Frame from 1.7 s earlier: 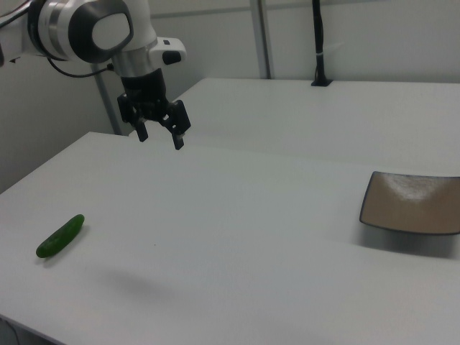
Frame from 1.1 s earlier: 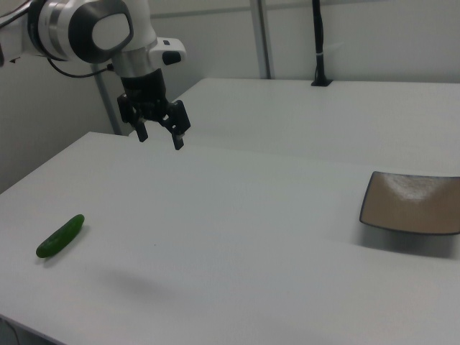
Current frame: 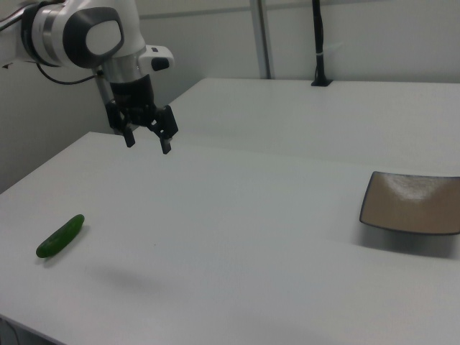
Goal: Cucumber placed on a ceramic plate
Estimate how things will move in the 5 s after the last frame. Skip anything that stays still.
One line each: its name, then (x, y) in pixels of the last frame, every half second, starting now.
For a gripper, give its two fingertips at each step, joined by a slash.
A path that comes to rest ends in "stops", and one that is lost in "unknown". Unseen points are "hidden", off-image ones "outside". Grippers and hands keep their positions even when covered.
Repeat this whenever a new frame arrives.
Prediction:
green cucumber: (61, 236) (61, 236) (61, 236) (61, 236) (61, 236) (61, 236) (61, 236) (61, 236) (64, 222) (68, 207) (96, 191)
gripper: (168, 152)/(135, 146) (139, 156)/(105, 152) (105, 159)/(73, 156) (69, 168)/(41, 163) (64, 199)/(38, 195) (70, 227)/(47, 223) (69, 239)/(45, 236) (67, 244)/(50, 242) (66, 244)/(55, 242) (74, 218)/(63, 217) (85, 186)/(73, 184)

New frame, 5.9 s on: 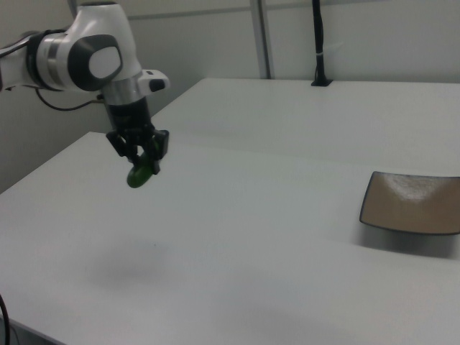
green cucumber: (147, 162) (220, 163) (288, 165) (330, 169) (373, 174) (391, 183) (396, 193) (402, 201) (403, 201) (405, 201) (409, 202)
gripper: (156, 173)/(140, 172) (230, 171)/(213, 172) (305, 173)/(289, 174) (365, 173)/(349, 172) (397, 184)/(380, 183) (405, 189)/(389, 188) (411, 188)/(380, 187) (415, 170)/(379, 171) (385, 146)/(346, 146) (277, 139)/(242, 128) (194, 135)/(162, 125)

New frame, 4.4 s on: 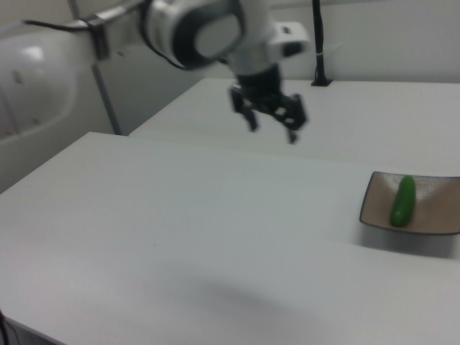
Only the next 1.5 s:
green cucumber: (404, 201) (409, 202) (414, 203) (416, 203)
gripper: (293, 141)/(256, 131) (201, 134)/(168, 124) (187, 142)/(154, 135) (194, 141)/(159, 136)

